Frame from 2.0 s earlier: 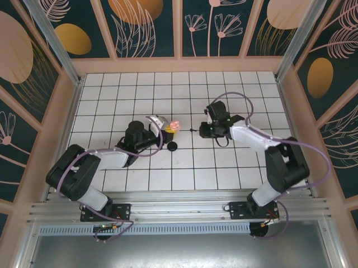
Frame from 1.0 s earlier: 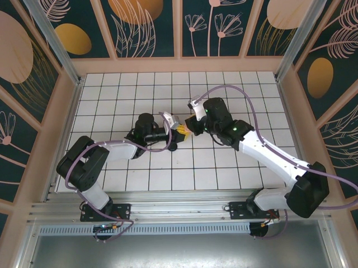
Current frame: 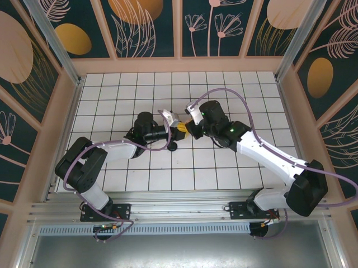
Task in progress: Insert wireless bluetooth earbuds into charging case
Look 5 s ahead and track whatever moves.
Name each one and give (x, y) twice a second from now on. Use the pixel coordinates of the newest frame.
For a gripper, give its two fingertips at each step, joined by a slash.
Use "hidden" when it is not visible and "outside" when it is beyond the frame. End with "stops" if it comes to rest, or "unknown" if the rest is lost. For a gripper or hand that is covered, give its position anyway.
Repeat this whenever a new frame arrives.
pink charging case: (188, 128) (188, 126) (189, 124) (189, 125) (189, 126) (192, 121) (203, 111) (213, 118) (217, 125) stops
robot's left gripper: (189, 127)/(190, 130) (189, 126)/(190, 129) (189, 125)/(190, 127) (188, 126)/(189, 129) (188, 126)/(188, 129) (189, 122)/(190, 124) (204, 111)/(206, 112) (213, 115)/(215, 114) (219, 126)/(220, 124) (219, 124)/(221, 123) (215, 124)/(221, 121)
robot's right gripper: (187, 125)/(189, 123) (186, 127)/(190, 123) (186, 119)/(193, 112) (191, 115)/(198, 109) (186, 122)/(189, 118) (199, 129)/(203, 126) (233, 114)/(239, 118) (236, 115)/(242, 121) stops

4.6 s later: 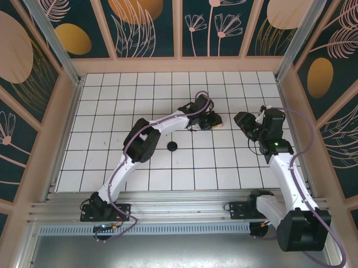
black charging case: (172, 146) (172, 146) (172, 146) (172, 146) (172, 146) (172, 146) (172, 146) (172, 146) hidden (183, 132) (184, 137)
robot's left gripper: (219, 124)/(222, 122) (214, 123)/(221, 120) (201, 112)/(210, 110) (170, 134)/(182, 132) (165, 141)/(178, 140) (167, 145)/(179, 144) (166, 147)/(177, 145) (168, 145)/(176, 144) (171, 126)/(179, 128) (180, 126)/(185, 134) (183, 130)/(186, 139)
robot's right gripper: (235, 117)/(240, 122) (235, 116)/(241, 122) (235, 117)/(240, 122) (231, 117)/(236, 121) (226, 118)/(232, 123) (226, 119)/(232, 123) (225, 120)/(230, 124) (224, 120)/(230, 124) (212, 123)/(217, 125) (202, 124)/(206, 125) (190, 133)/(194, 134)

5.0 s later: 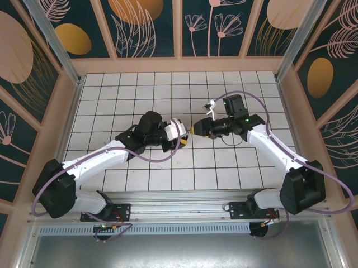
black charging case: (184, 137) (185, 137) (185, 136) (186, 136) (187, 138) (188, 140) (189, 142) (190, 144) (193, 142) (195, 139) (195, 137)
robot's left gripper: (183, 130)/(186, 139) (183, 130)/(186, 138) (182, 129)/(187, 139) (184, 125)/(188, 137) (185, 134)/(187, 145) (186, 135)/(187, 146) (188, 140)/(188, 144) (188, 143)/(188, 146) (192, 140)/(192, 143) (194, 139)/(195, 142) (194, 137)/(195, 141)
robot's right gripper: (190, 133)/(194, 133) (185, 136)/(188, 137) (185, 136)/(186, 136) (190, 136)/(191, 134) (197, 139)/(197, 137) (196, 144)/(196, 142) (194, 144)/(194, 142) (202, 143)/(203, 133) (204, 144)/(204, 133) (200, 141)/(199, 131) (198, 139)/(197, 136)

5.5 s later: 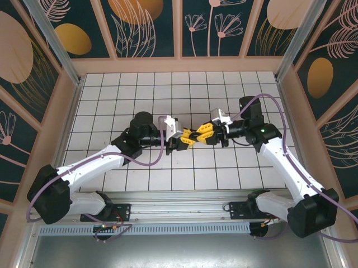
black charging case: (195, 137) (195, 137) (195, 137) (196, 137) (197, 136) (190, 134) (173, 131) (161, 131) (157, 132) stops
robot's left gripper: (195, 137)/(195, 141) (194, 137)/(194, 140) (193, 139)/(194, 142) (194, 138)/(195, 141) (195, 138)/(195, 141) (189, 137)/(190, 140) (170, 131)/(171, 133) (160, 135)/(161, 137) (157, 134)/(158, 136) stops
robot's right gripper: (198, 138)/(197, 135) (200, 129)/(200, 122) (201, 128)/(201, 118) (201, 137)/(201, 124) (199, 137)/(198, 127) (198, 134)/(199, 124) (199, 118)/(204, 113) (193, 128)/(195, 121) (192, 132)/(193, 125) (190, 133)/(190, 127) (190, 134)/(190, 129)

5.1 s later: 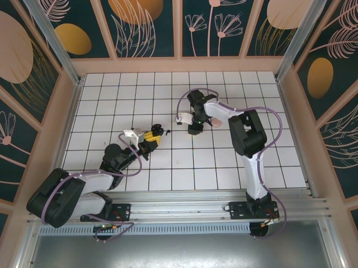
black charging case: (157, 131) (159, 130) (166, 125) (181, 121) (182, 121) stops
robot's left gripper: (157, 133)/(159, 135) (158, 133)/(160, 135) (164, 127)/(166, 129) (180, 124)/(182, 126) (182, 123)/(183, 125) stops
robot's right gripper: (190, 133)/(190, 130) (190, 131)/(190, 130) (192, 116)/(192, 115) (197, 115)/(198, 114) (190, 117)/(190, 116) (186, 117)/(186, 116) (185, 118)/(185, 117) (184, 120)/(184, 119) (183, 120)/(186, 116) (184, 110)/(189, 105) (187, 104)/(194, 100)

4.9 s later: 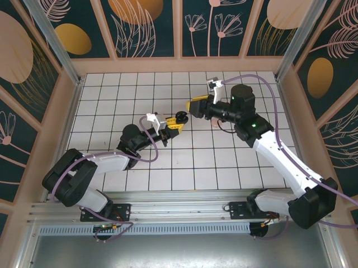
black charging case: (182, 118) (182, 118) (182, 119) (182, 119) (182, 119) (182, 119) (178, 117) (162, 112) (144, 109) (136, 108) (135, 109)
black earbud: (181, 119) (181, 120) (181, 121) (181, 121) (182, 121) (182, 121) (178, 119) (162, 114) (145, 111) (137, 110) (135, 111)
robot's left gripper: (181, 121)/(183, 123) (181, 121)/(183, 123) (181, 122)/(183, 124) (182, 122)/(183, 124) (182, 122)/(183, 124) (182, 122)/(183, 124) (181, 122)/(183, 124) (160, 113)/(161, 115) (142, 113)/(144, 114) (137, 112)/(139, 112) (136, 112)/(137, 113)
robot's right gripper: (186, 105)/(192, 101) (190, 103)/(198, 100) (192, 102)/(202, 99) (192, 104)/(202, 102) (185, 110)/(194, 108) (185, 116)/(194, 113) (185, 118)/(194, 115) (187, 111)/(196, 110) (178, 114)/(187, 116) (166, 123)/(175, 124) (167, 131)/(173, 131)

